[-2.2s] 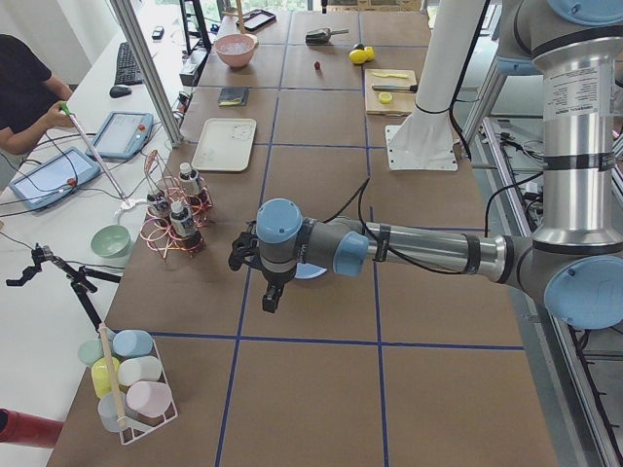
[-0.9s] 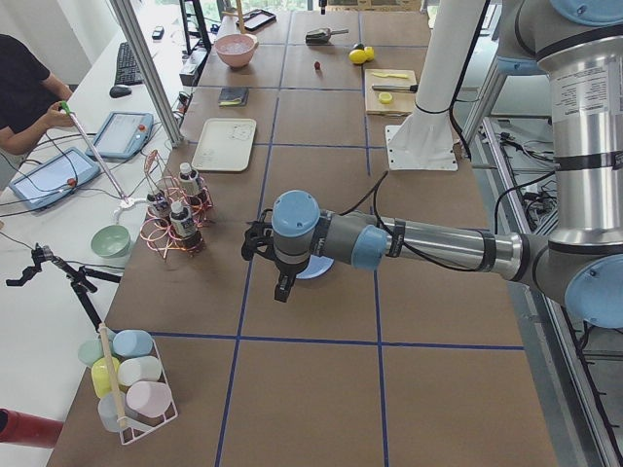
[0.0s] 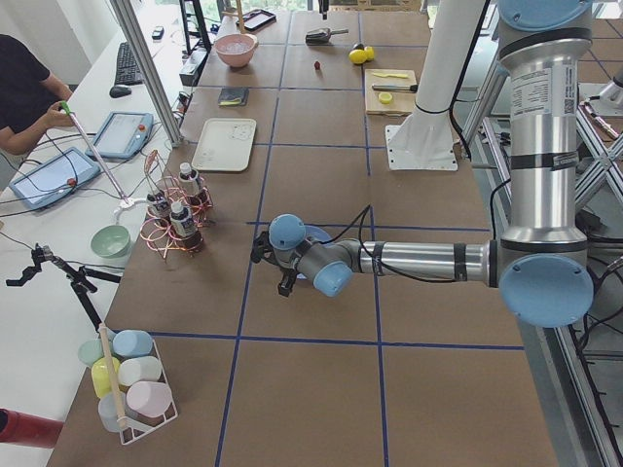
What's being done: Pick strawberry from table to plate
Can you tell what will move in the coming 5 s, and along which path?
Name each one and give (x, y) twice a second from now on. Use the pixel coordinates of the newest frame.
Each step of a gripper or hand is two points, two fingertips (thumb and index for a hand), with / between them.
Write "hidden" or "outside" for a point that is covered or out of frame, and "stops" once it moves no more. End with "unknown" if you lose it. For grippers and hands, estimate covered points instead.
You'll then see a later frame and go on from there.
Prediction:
blue plate: (308, 252) (308, 242) (309, 232) (310, 217) (314, 186) (318, 155) (320, 139) stops
left gripper: (281, 294)/(287, 296) (284, 281)/(290, 282) (287, 267)/(292, 269) (291, 249)/(296, 251) (298, 211)/(303, 213) (306, 174)/(311, 175) (310, 154)/(315, 155) stops
right gripper: (323, 18)/(326, 18) (323, 19)/(326, 19) (323, 20)/(327, 20) (323, 20)/(327, 20) (323, 21)/(327, 21) (323, 21)/(327, 21) (323, 22)/(327, 22) (324, 23)/(328, 23) (323, 32)/(327, 32) (320, 46)/(324, 46) (318, 60)/(322, 61)
hand on the left: (66, 107)/(75, 121) (66, 107)/(75, 121) (66, 107)/(75, 121) (66, 107)/(75, 121) (66, 107)/(75, 121) (66, 107)/(75, 121) (67, 107)/(75, 119) (69, 106)/(76, 117) (72, 105)/(79, 115) (75, 104)/(82, 114) (77, 103)/(86, 113)

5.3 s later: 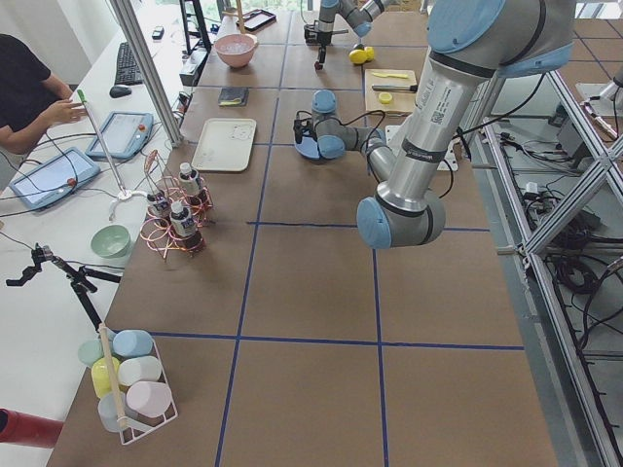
red strawberry: (317, 65) (316, 65) (315, 64) (316, 76) (317, 92) hidden hidden hidden hidden hidden hidden
left gripper: (311, 156)/(318, 158) (310, 155)/(318, 157) (309, 155)/(317, 157) (308, 161)/(314, 163) (306, 172)/(311, 173) (305, 179)/(311, 181) (305, 183)/(310, 185) (304, 184)/(310, 186) (304, 185)/(310, 187) (293, 203)/(299, 205) (276, 228)/(282, 231)
right gripper: (316, 67)/(320, 68) (315, 66)/(319, 67) (314, 65)/(317, 67) (314, 76)/(318, 78) (316, 98)/(319, 100) (316, 121)/(320, 123) (316, 134)/(320, 136) (316, 136)/(320, 138) (315, 138)/(320, 139) (314, 117)/(319, 118) (313, 83)/(317, 85)

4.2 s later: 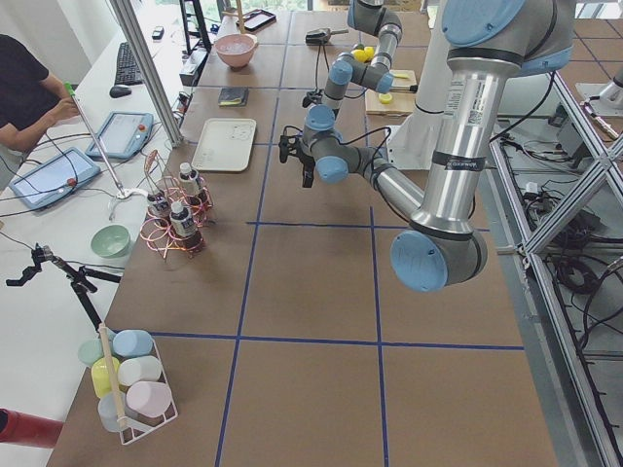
left gripper: (304, 186)/(310, 188) (287, 211)/(293, 214) (271, 237)/(277, 240) (255, 275)/(261, 279) (260, 309)/(267, 312) (278, 332)/(286, 333) (283, 334)/(291, 335) (289, 336)/(296, 337) (294, 339)/(302, 340) stops
right gripper: (315, 138)/(320, 140) (314, 105)/(318, 107) (312, 72)/(316, 73) (312, 35)/(316, 35) outside outside outside outside outside outside outside

